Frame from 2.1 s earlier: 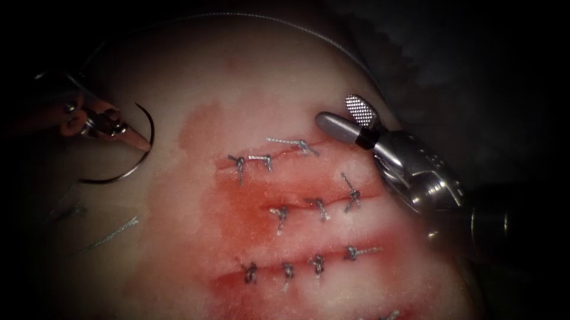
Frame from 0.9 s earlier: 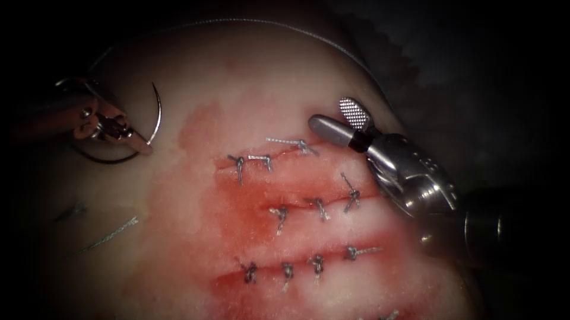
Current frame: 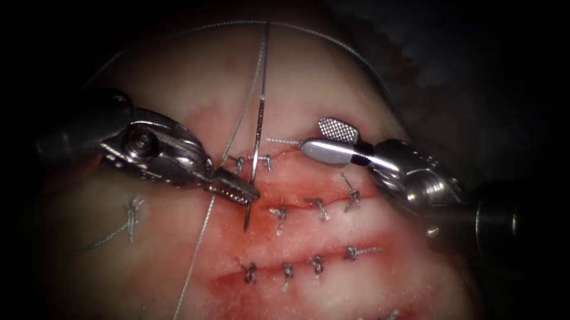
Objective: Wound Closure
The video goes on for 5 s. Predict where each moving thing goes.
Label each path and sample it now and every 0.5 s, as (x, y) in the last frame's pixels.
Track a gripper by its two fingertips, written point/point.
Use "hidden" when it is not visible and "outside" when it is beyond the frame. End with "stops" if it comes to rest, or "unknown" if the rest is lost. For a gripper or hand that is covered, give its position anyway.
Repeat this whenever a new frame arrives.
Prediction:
curved suture needle: (257, 142) (280, 185) (282, 178) (307, 156) (349, 143) (372, 123) (372, 105) (357, 88) (344, 74) (341, 76) (339, 79)
braided suture thread: (239, 116) (258, 124) (260, 126) (272, 119) (302, 112) (319, 115) (325, 116) (325, 116) (325, 115) (322, 114) (319, 114)
left gripper: (259, 193)/(251, 204) (283, 216)/(275, 225) (281, 225)/(273, 233) (265, 184)/(260, 194) (242, 118)/(239, 130) (249, 97)/(246, 106) (275, 104)/(273, 112) (315, 130)/(314, 138) (346, 150)/(346, 158) (337, 143)/(338, 151) (333, 142)/(335, 150)
right gripper: (321, 122)/(300, 146) (289, 147)/(271, 169) (277, 148)/(267, 168) (292, 136)/(289, 142) (340, 96)/(337, 104) (370, 64)/(365, 77) (379, 47)/(372, 62) (374, 39)/(365, 55) (369, 33)/(357, 50) (359, 39)/(350, 54) (351, 44)/(343, 59)

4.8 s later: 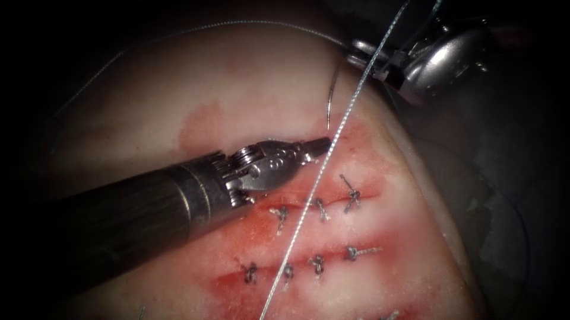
curved suture needle: (339, 77) (339, 81) (338, 85) (331, 92) (333, 102) (331, 103) (329, 104) (327, 110) (327, 114) (327, 117) (327, 119)
braided suture thread: (321, 114) (316, 114) (312, 114) (305, 114) (303, 116) (302, 117) (301, 118) stops
left gripper: (331, 140)/(333, 148) (335, 146)/(337, 154) (338, 152)/(341, 160) (338, 151)/(341, 160) (338, 152)/(341, 160) (338, 152)/(341, 160) (338, 151)/(340, 160) (337, 151)/(340, 160) (336, 153)/(339, 162) (335, 157)/(338, 166) (335, 159)/(337, 168)
right gripper: (354, 42)/(346, 57) (346, 48)/(340, 62) (339, 53)/(334, 67) (327, 65)/(322, 78) (324, 81)/(321, 92) (320, 83)/(317, 95) (316, 87)/(314, 98) (314, 94)/(312, 106) (314, 99)/(312, 110) (314, 102)/(312, 113) (314, 103)/(312, 115)

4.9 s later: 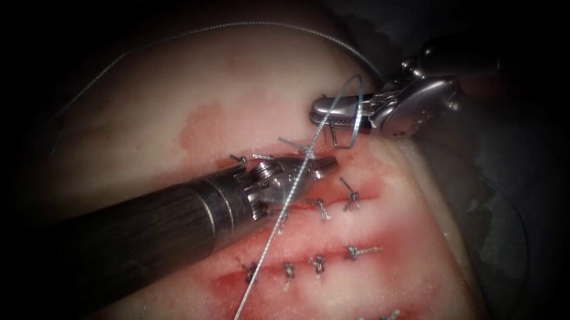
curved suture needle: (327, 119) (326, 117) (325, 117) (324, 121) (324, 130) (324, 134) (324, 137) (323, 136) (322, 129) stops
braided suture thread: (301, 123) (300, 120) (300, 118) (300, 122) (301, 131) (301, 134) (302, 135) (301, 131) (299, 123) stops
left gripper: (335, 158)/(338, 167) (334, 161)/(337, 170) (332, 164)/(335, 173) (332, 164)/(335, 173) (332, 165)/(335, 174) (331, 167)/(334, 176) stops
right gripper: (314, 104)/(312, 116) (314, 101)/(312, 114) (315, 96)/(312, 109) (312, 103)/(310, 116) (309, 121)/(307, 131) (309, 126)/(307, 136) (309, 129)/(308, 139) (309, 127)/(308, 138) (311, 116)/(309, 129) (312, 108)/(310, 122) (315, 111)/(313, 124)

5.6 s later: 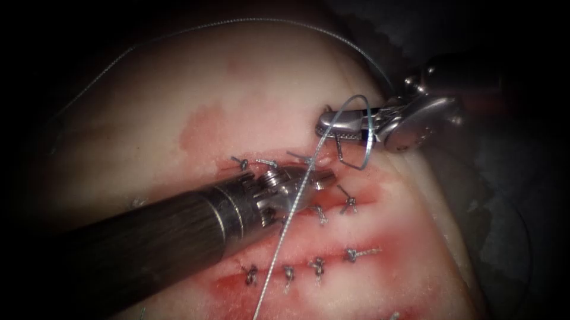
curved suture needle: (330, 128) (336, 144) (344, 151) (345, 150) (347, 148) (348, 147) (344, 147) (342, 151) (339, 156) (338, 158) (339, 147)
braided suture thread: (305, 130) (310, 142) (315, 157) (316, 161) (318, 164) (319, 167) (317, 167) (315, 168) (312, 168) (311, 166) (314, 151)
right gripper: (321, 118)/(318, 130) (324, 142)/(322, 152) (338, 159)/(336, 166) (340, 161)/(337, 167) (341, 162)/(338, 168) (342, 164)/(338, 169) (338, 164)/(335, 169) (335, 166)/(331, 172) (331, 171)/(328, 176) (329, 171)/(327, 176) (332, 154)/(330, 163)

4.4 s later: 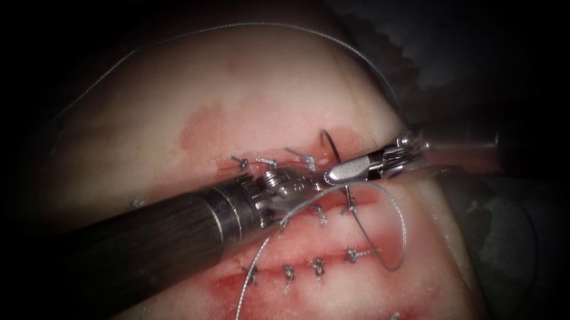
curved suture needle: (338, 161) (339, 148) (339, 145) (335, 135) (330, 124) (327, 116) (326, 110) (325, 109) (323, 107) (323, 115) (323, 122)
braided suture thread: (310, 169) (313, 154) (313, 145) (310, 132) (307, 118) (305, 108) (304, 102) (301, 100) (297, 98) stops
left gripper: (333, 173)/(336, 182) (332, 173)/(335, 182) (334, 174)/(336, 184) (334, 175)/(337, 185) (334, 176)/(337, 186) (334, 177)/(337, 187) (334, 177)/(337, 187) (334, 177)/(337, 187) (335, 178)/(338, 188) (334, 178)/(337, 191) (334, 178)/(336, 194)
right gripper: (329, 175)/(326, 180) (332, 156)/(330, 164) (332, 147)/(329, 157) (329, 128)/(326, 140) (327, 110)/(323, 123) (327, 96)/(323, 110) (326, 87)/(322, 101) (320, 81)/(318, 95) (314, 76)/(313, 90) stops

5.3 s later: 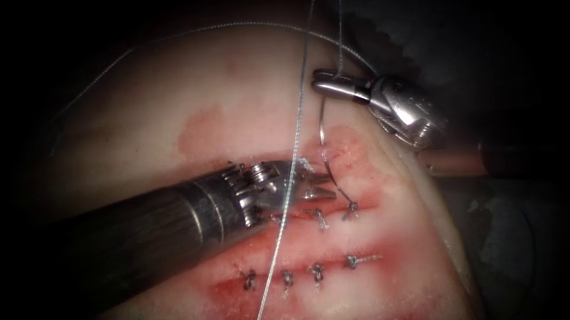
curved suture needle: (323, 127) (322, 128) (321, 129) (321, 129) (315, 155) (336, 160) (338, 96) (341, 68) (331, 64) (324, 82) (321, 116)
braided suture thread: (295, 98) (301, 98) (301, 98) (301, 98) (294, 109) (303, 118) (288, 128) (289, 125) (250, 117) (226, 105) (219, 102)
left gripper: (333, 178)/(336, 196) (311, 159)/(311, 198) (328, 149)/(322, 180) (341, 167)/(336, 182) (349, 178)/(348, 192) (367, 136)/(367, 145) (356, 31)/(356, 39) (361, 5)/(361, 12) (349, 38)/(350, 48) (349, 112)/(347, 128) (336, 179)/(330, 197)
right gripper: (315, 74)/(313, 85) (314, 76)/(312, 88) (314, 77)/(312, 89) (314, 77)/(312, 89) (338, 68)/(315, 109) (352, 61)/(324, 109) (337, 89)/(332, 99) (309, 113)/(307, 122) (339, 62)/(327, 106) (402, 64)/(392, 89) (378, 110)/(371, 130)

